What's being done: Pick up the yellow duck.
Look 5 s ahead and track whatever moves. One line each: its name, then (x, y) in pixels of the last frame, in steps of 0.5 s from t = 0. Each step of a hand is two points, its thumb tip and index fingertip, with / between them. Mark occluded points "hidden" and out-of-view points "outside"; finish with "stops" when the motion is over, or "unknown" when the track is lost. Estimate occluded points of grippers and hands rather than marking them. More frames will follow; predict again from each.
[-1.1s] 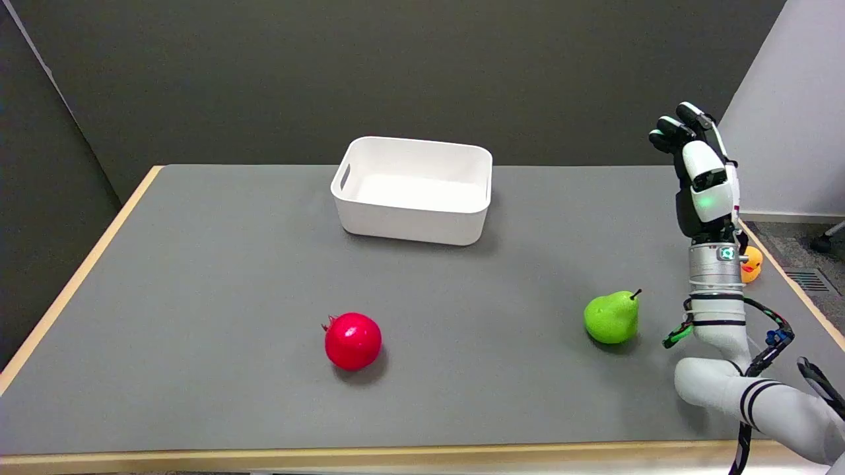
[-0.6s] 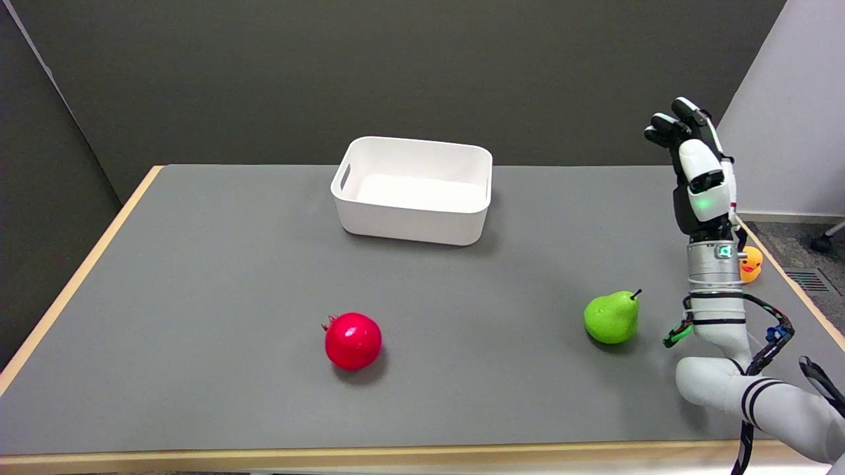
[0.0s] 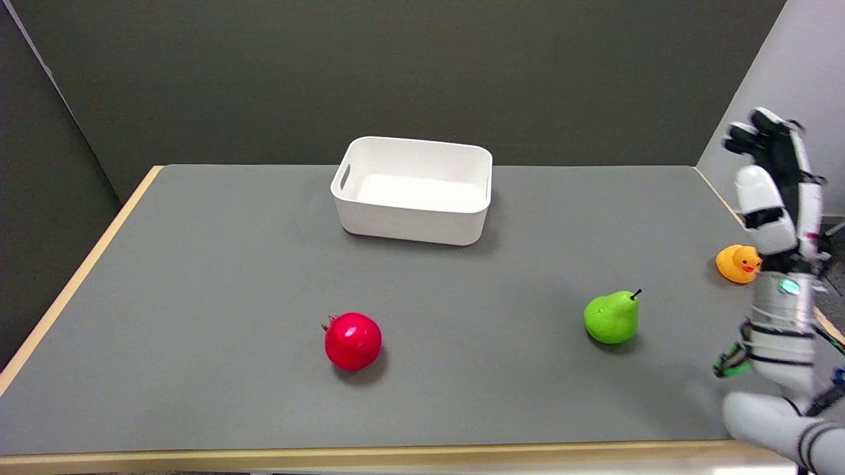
yellow rubber duck: (739, 264) (739, 264) (739, 264) (739, 264) (739, 264) (739, 264) (739, 264) (739, 263) (739, 263) (737, 261) (732, 247)
five-fingered robot hand: (749, 172)/(758, 112) (812, 259)/(829, 201) (800, 296)/(816, 247) (752, 287)/(779, 248) (759, 279)/(788, 244) (748, 286)/(774, 253) (743, 275)/(768, 243) (732, 272)/(752, 240) (720, 270)/(734, 237) (714, 268)/(723, 237) (710, 256)/(718, 225)

